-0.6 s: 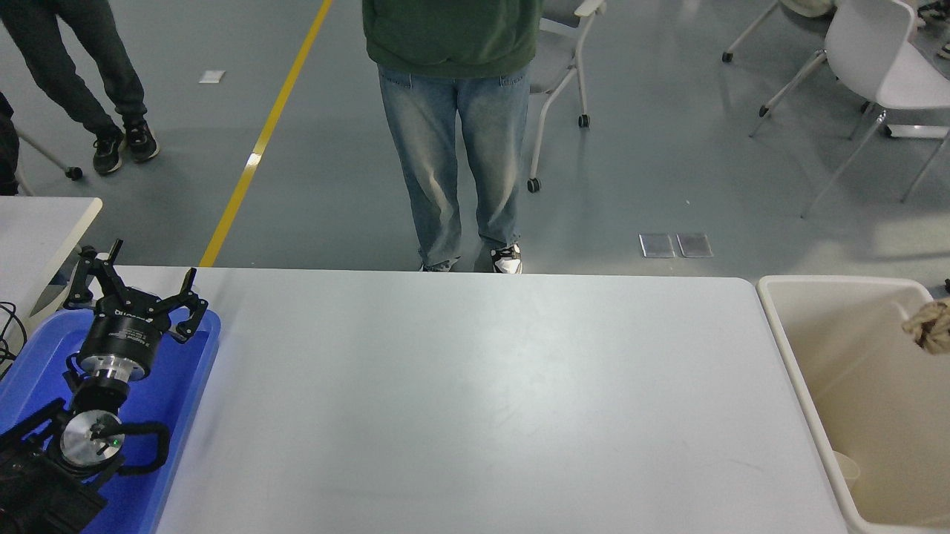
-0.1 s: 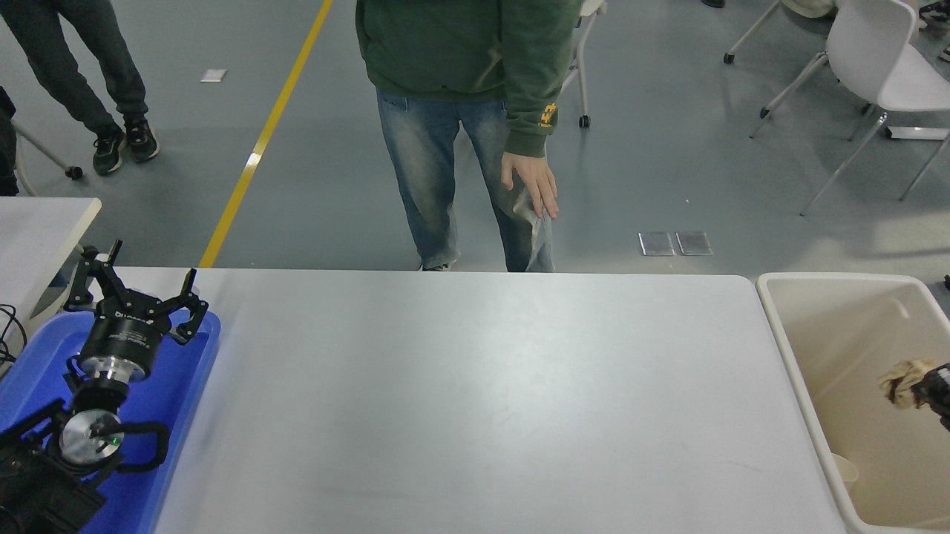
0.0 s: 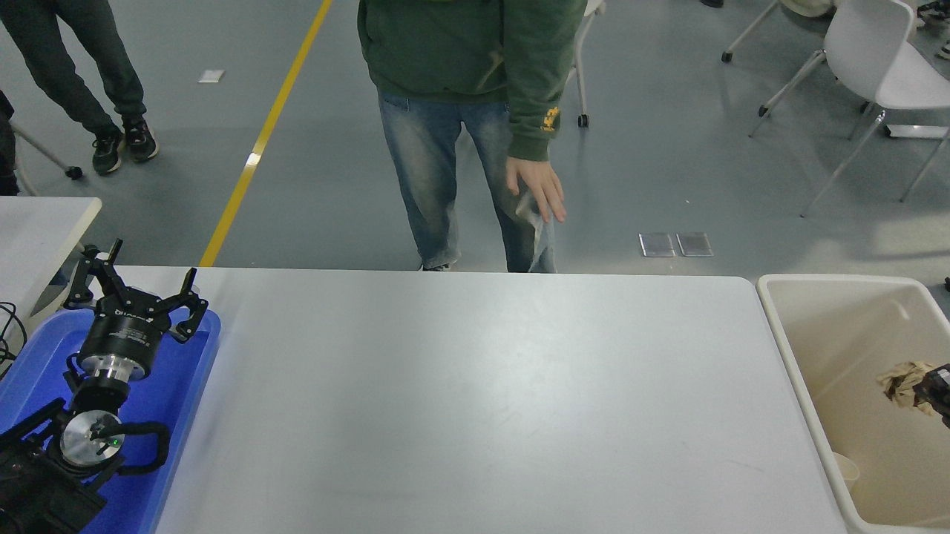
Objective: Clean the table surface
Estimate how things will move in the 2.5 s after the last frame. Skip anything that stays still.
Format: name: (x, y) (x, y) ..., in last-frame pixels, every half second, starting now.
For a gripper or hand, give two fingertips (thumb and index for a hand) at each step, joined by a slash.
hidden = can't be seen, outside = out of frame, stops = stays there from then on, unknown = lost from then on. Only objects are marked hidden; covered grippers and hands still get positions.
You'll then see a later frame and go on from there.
crumpled brown paper: (907, 386) (913, 396) (900, 403) hidden hidden hidden
human hand: (515, 194)/(546, 221) (577, 235)/(602, 272) (489, 144)/(484, 171) outside outside outside
robot's right gripper: (919, 383)/(919, 383) (920, 392)/(920, 392) (898, 375)/(931, 427) (896, 371)/(928, 424) (910, 340)/(908, 396) (845, 251)/(802, 298)

